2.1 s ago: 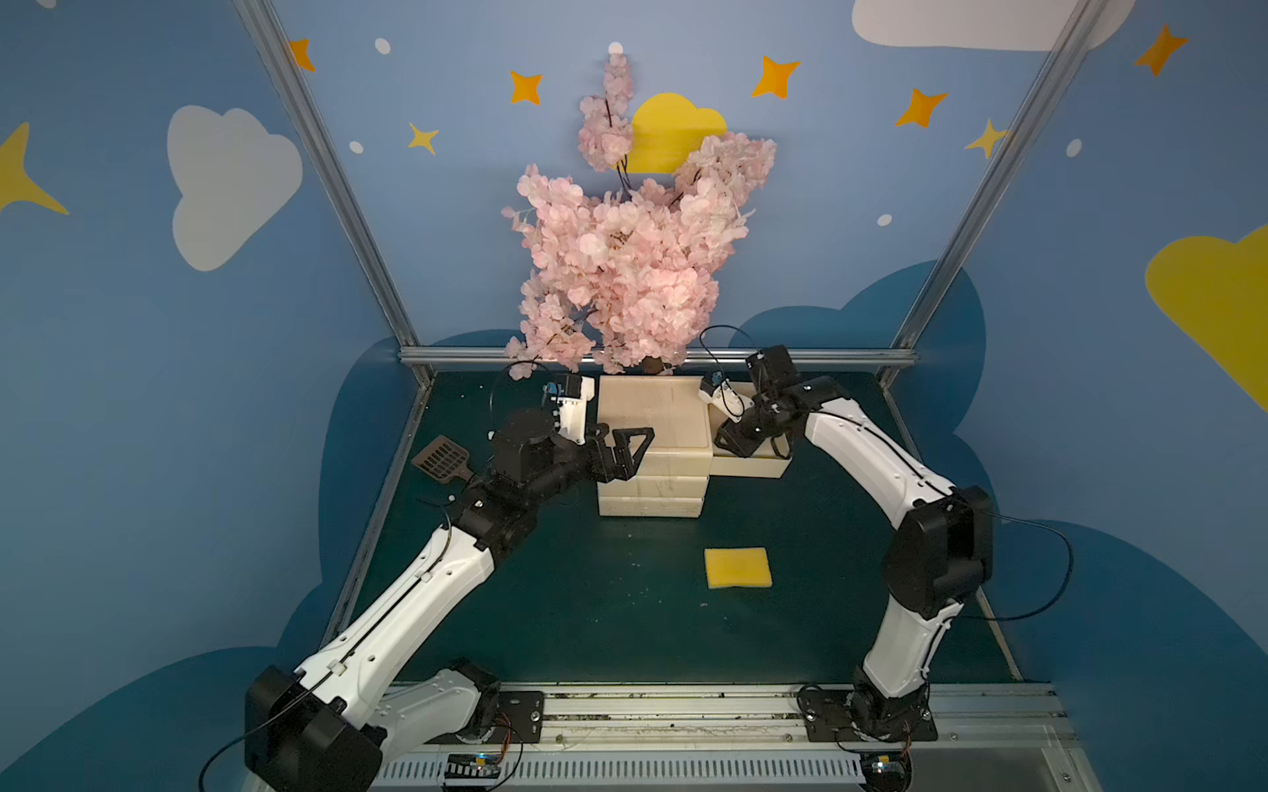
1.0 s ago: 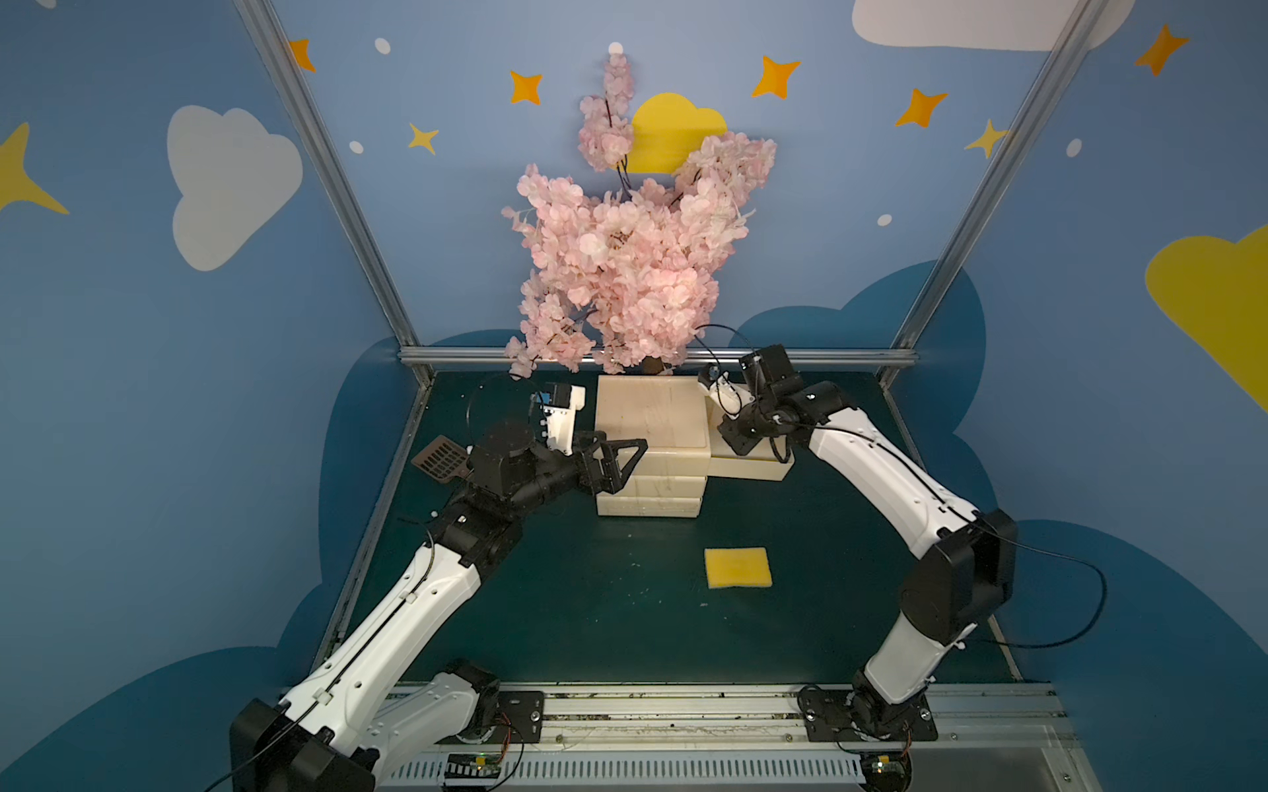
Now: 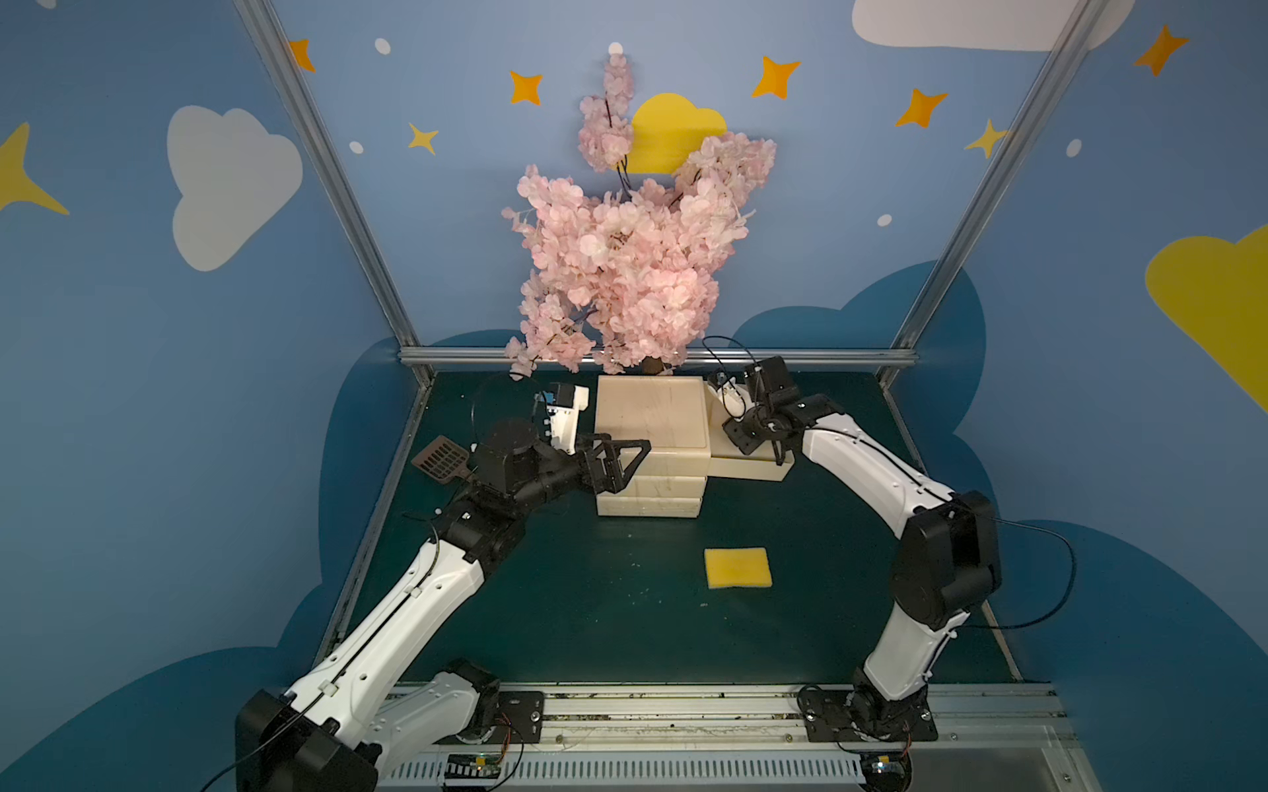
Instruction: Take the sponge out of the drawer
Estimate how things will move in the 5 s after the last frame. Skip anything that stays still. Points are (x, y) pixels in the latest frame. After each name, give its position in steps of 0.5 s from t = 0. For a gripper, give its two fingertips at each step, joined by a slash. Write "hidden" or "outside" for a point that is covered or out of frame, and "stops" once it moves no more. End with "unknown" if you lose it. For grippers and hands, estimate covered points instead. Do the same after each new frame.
pale pink sponge: (721, 420) (722, 418) (720, 419) (711, 428) (699, 438) (687, 444) (672, 456) (650, 541) (657, 566) stops
left gripper: (652, 442)/(626, 485) (652, 443)/(627, 484) (664, 433)/(640, 467) (681, 426)/(659, 451) (691, 431)/(677, 446) (685, 440)/(676, 449) (664, 463)/(658, 469) (642, 545)/(638, 551) (651, 568)/(645, 574) stops
right gripper: (723, 426)/(739, 449) (727, 425)/(735, 437) (730, 429)/(735, 439) (725, 439)/(731, 451) (714, 449)/(723, 465) (720, 431)/(732, 460) (743, 393)/(757, 440) (779, 390)/(780, 429) (783, 397)/(781, 433) stops

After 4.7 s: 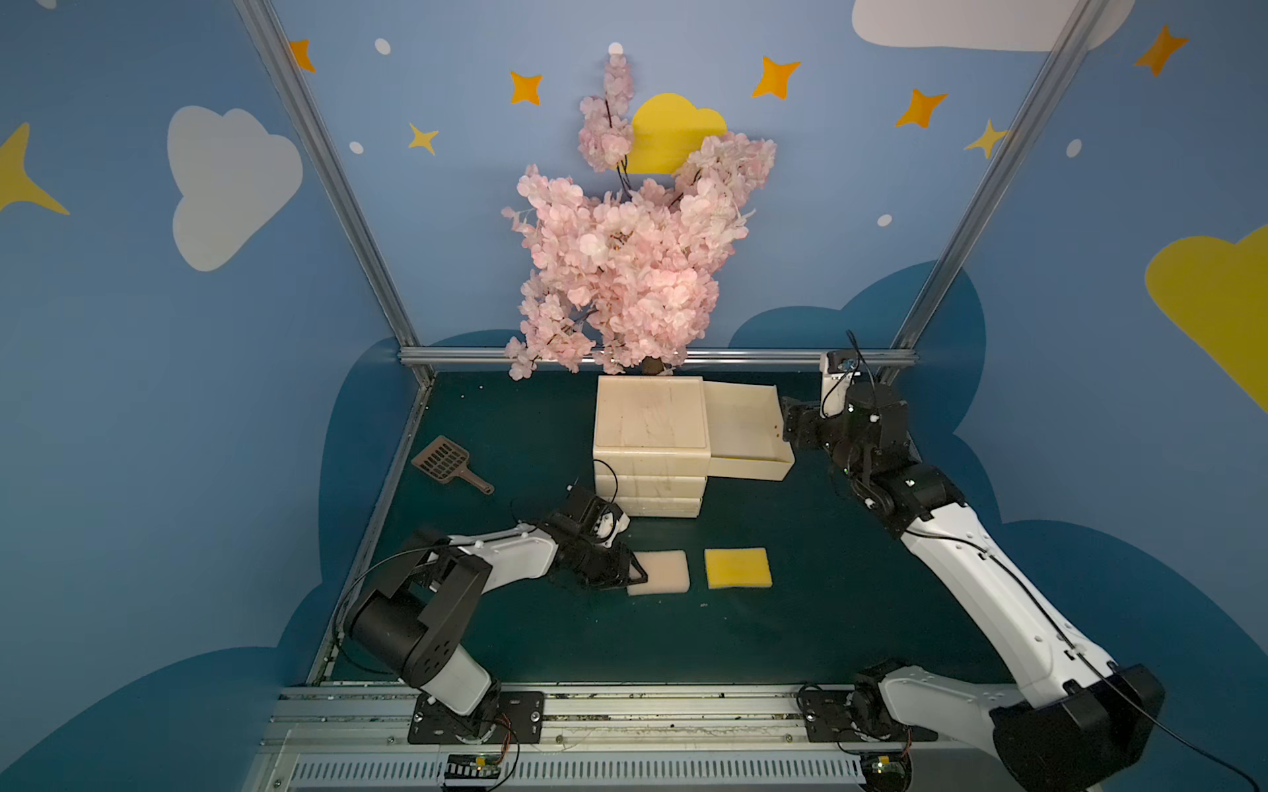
cream drawer with red knob: (747, 432) (747, 432) (747, 432) (747, 432) (747, 432) (747, 432) (747, 432) (728, 431) (684, 428) (658, 426) (654, 426)
left gripper: (648, 574)/(644, 580) (650, 562)/(640, 574) (642, 505)/(630, 526) (635, 451)/(621, 482) (632, 441)/(618, 469) (632, 434)/(618, 457) (636, 430)/(620, 450) (636, 434)/(620, 453) (637, 437)/(620, 454) (635, 438)/(617, 456) (627, 424)/(611, 446)
right gripper: (785, 400)/(783, 436) (781, 406)/(779, 440) (812, 414)/(806, 447) (836, 429)/(826, 460) (819, 454)/(809, 481) (811, 467)/(801, 491) (810, 463)/(800, 487) (789, 450)/(779, 474) (748, 442)/(740, 466) (726, 437)/(719, 463) (739, 432)/(732, 457)

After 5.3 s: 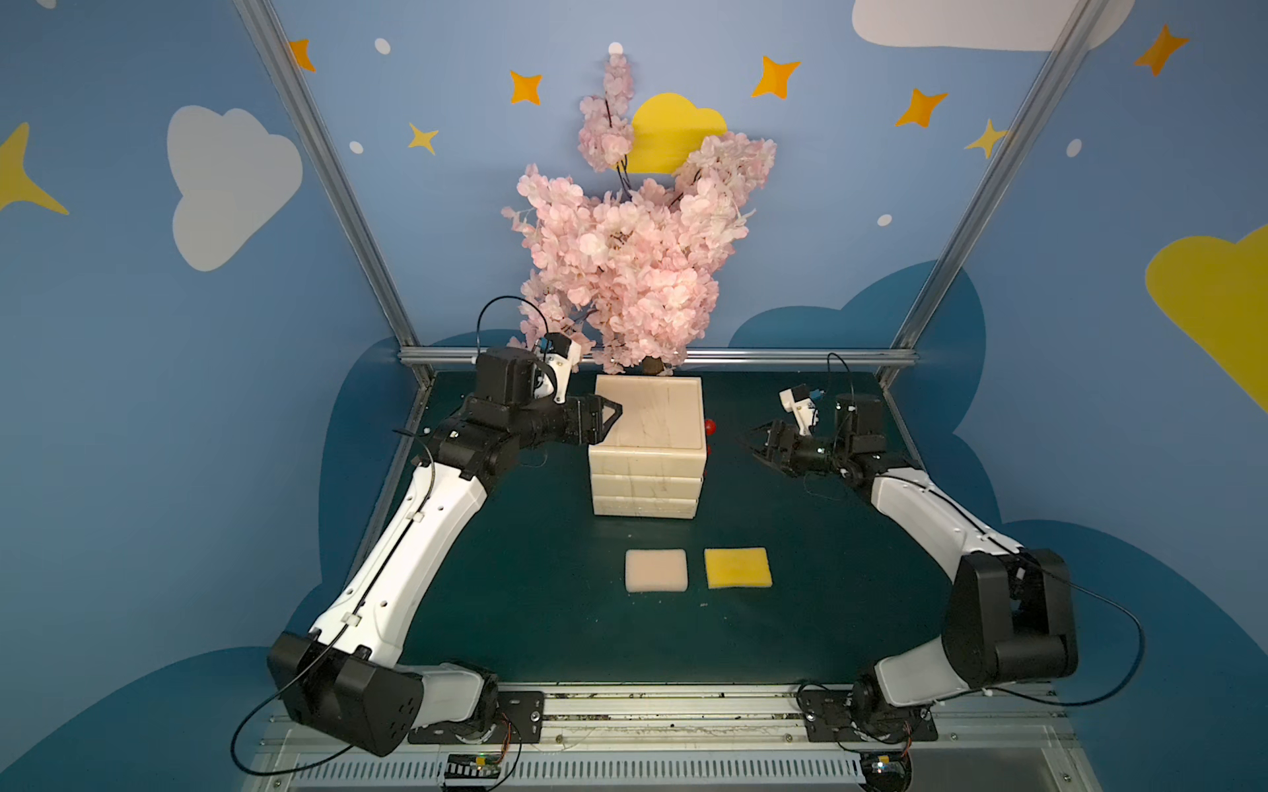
left gripper: (622, 408)/(608, 434) (655, 419)/(640, 441) (659, 427)/(645, 446) (660, 428)/(646, 448) (662, 430)/(648, 449) (662, 430)/(648, 449) stops
right gripper: (757, 428)/(749, 449) (734, 445)/(733, 461) (723, 448)/(723, 462) (717, 449)/(717, 460) (710, 449)/(710, 458) (759, 451)/(759, 459) (787, 436)/(787, 445) (791, 394)/(795, 407) (785, 382)/(793, 403) (767, 397)/(779, 421) (731, 436)/(746, 452)

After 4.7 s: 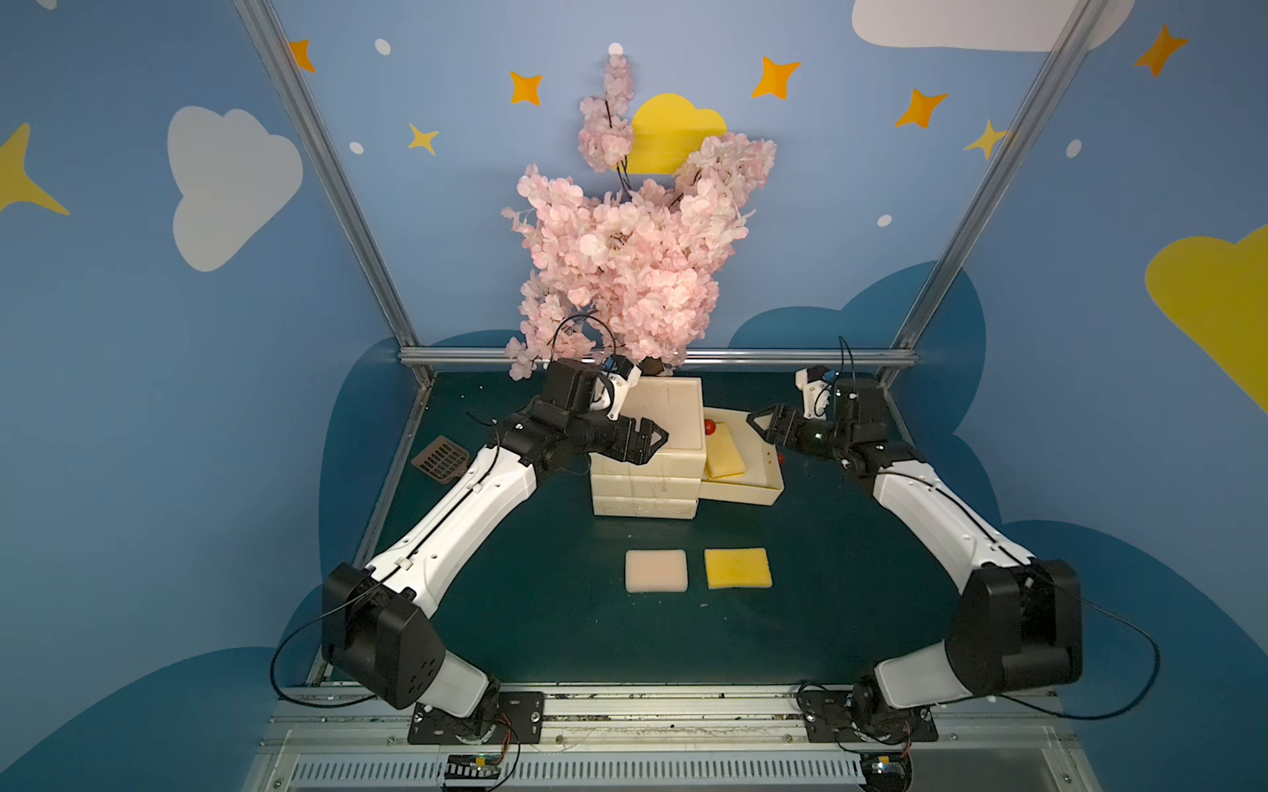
pale yellow sponge: (723, 449) (723, 449) (724, 448) (732, 432) (748, 435) (722, 465) (706, 479) (694, 492) (632, 515) (588, 554) (583, 566)
left gripper: (668, 436)/(652, 457) (670, 438)/(652, 459) (670, 438)/(652, 459) (671, 438)/(652, 461) (684, 436)/(653, 463) (692, 453)/(655, 471) (687, 467)/(670, 476) (673, 479)/(666, 485) (614, 509)/(608, 515) (575, 546)/(569, 552) (565, 560)/(559, 566)
right gripper: (747, 416)/(763, 438) (724, 446)/(737, 459) (726, 447)/(736, 457) (740, 430)/(747, 440) (760, 433)/(766, 441) (731, 456)/(737, 464) (714, 466)/(720, 474) (719, 451)/(717, 472) (745, 453)/(767, 487) stops

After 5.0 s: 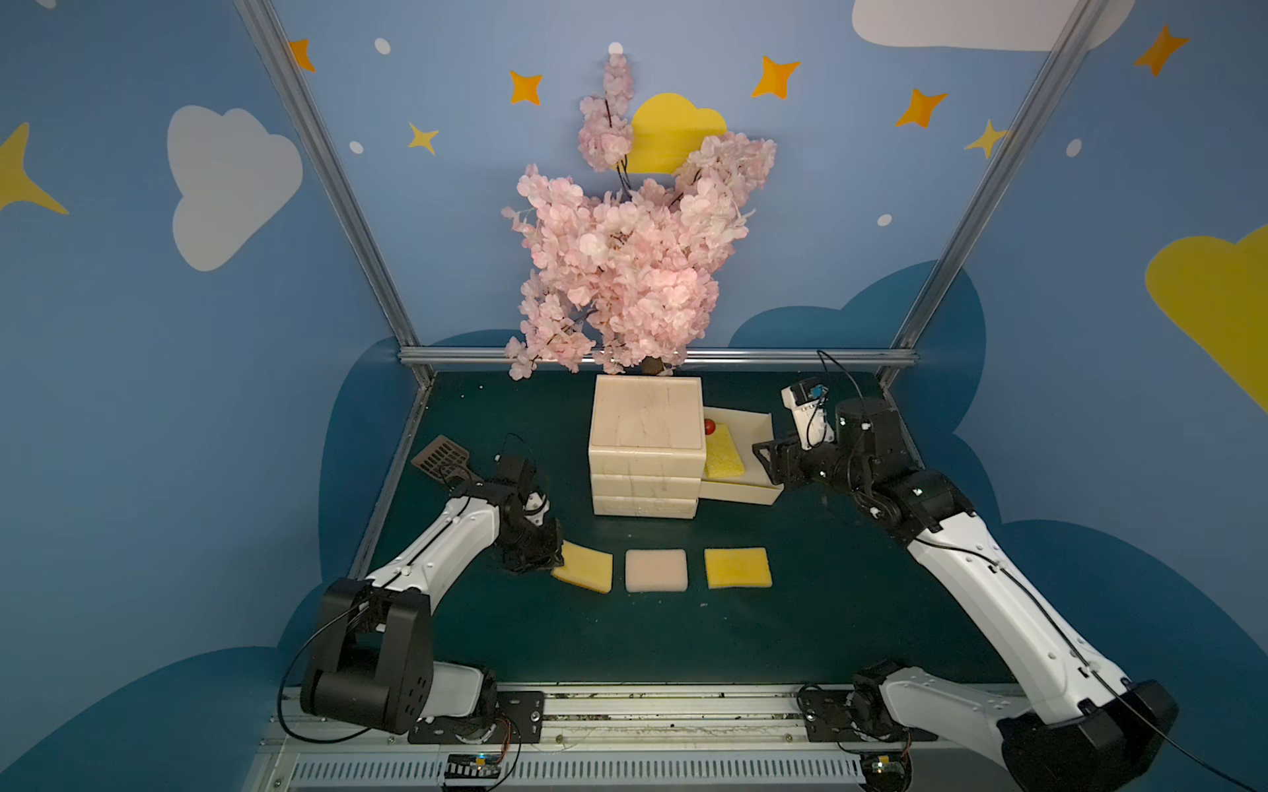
bright yellow porous sponge: (721, 453) (721, 453) (721, 453) (721, 453) (721, 453) (721, 453) (722, 453) (722, 452) (727, 444) (745, 406) (702, 443)
left gripper: (565, 560)/(559, 566) (578, 525)/(569, 536) (592, 490)/(580, 505) (603, 460)/(589, 479) (609, 451)/(594, 469) (614, 443)/(598, 459) (617, 439)/(601, 455) (619, 438)/(602, 455) (620, 437)/(602, 455) (616, 436)/(600, 455) (641, 452)/(614, 471)
right gripper: (751, 445)/(771, 481) (747, 450)/(766, 481) (742, 454)/(761, 481) (737, 457)/(755, 480) (728, 456)/(745, 472) (719, 454)/(735, 464) (718, 452)/(732, 459) (723, 449)/(732, 456) (733, 442)/(738, 448) (761, 412)/(765, 422) (714, 438)/(719, 446)

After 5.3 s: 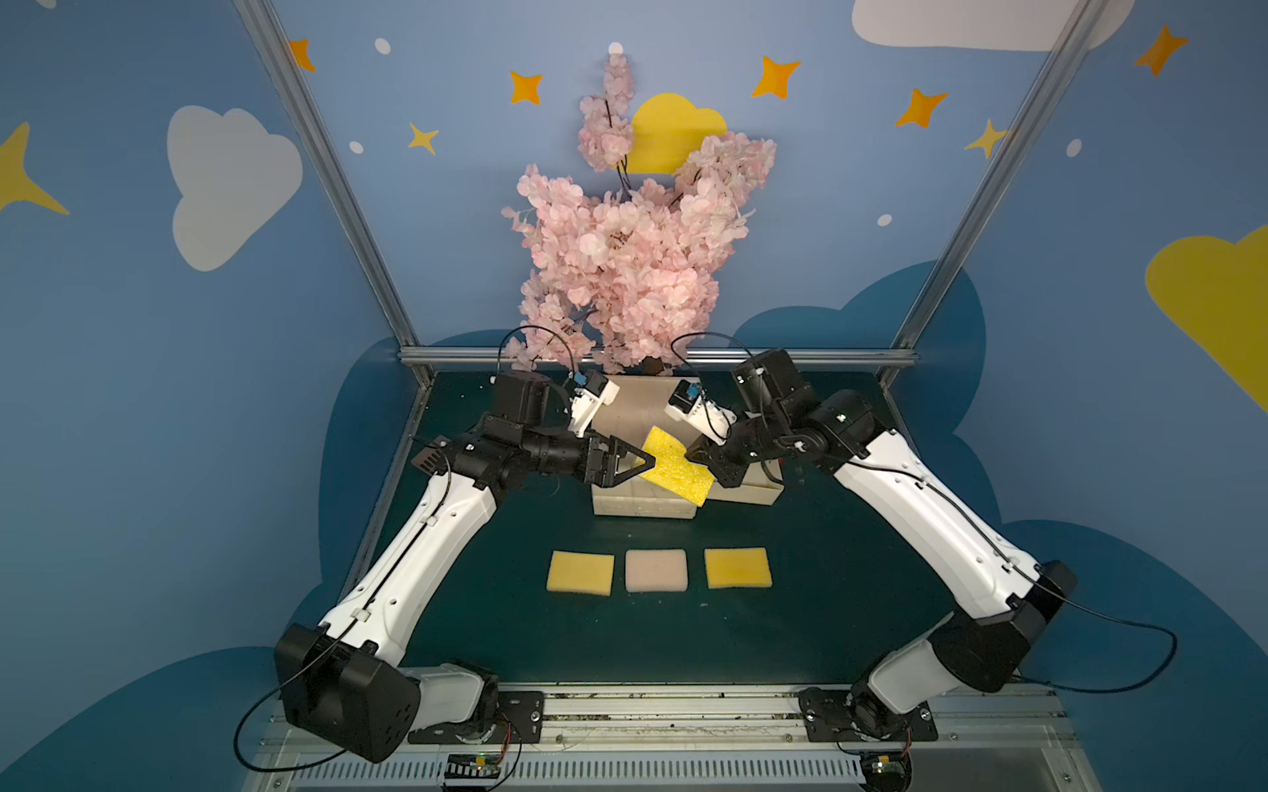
bright yellow porous sponge: (676, 465) (670, 471) (668, 469) (683, 514) (698, 559) (713, 604) (726, 628) (747, 637) stops
left gripper: (656, 461)/(622, 481) (656, 465)/(630, 479) (648, 461)/(642, 467) (666, 508)/(660, 514) (683, 554)/(678, 561) (701, 600)/(695, 608) (711, 624)/(705, 630) (730, 629)/(724, 635) (727, 632)/(721, 638) (730, 629)/(715, 640) (737, 615)/(716, 631)
right gripper: (685, 453)/(691, 461) (680, 457)/(685, 465) (678, 453)/(689, 467) (703, 437)/(715, 458) (728, 420)/(741, 449) (753, 404)/(767, 440) (768, 409)/(778, 453) stops

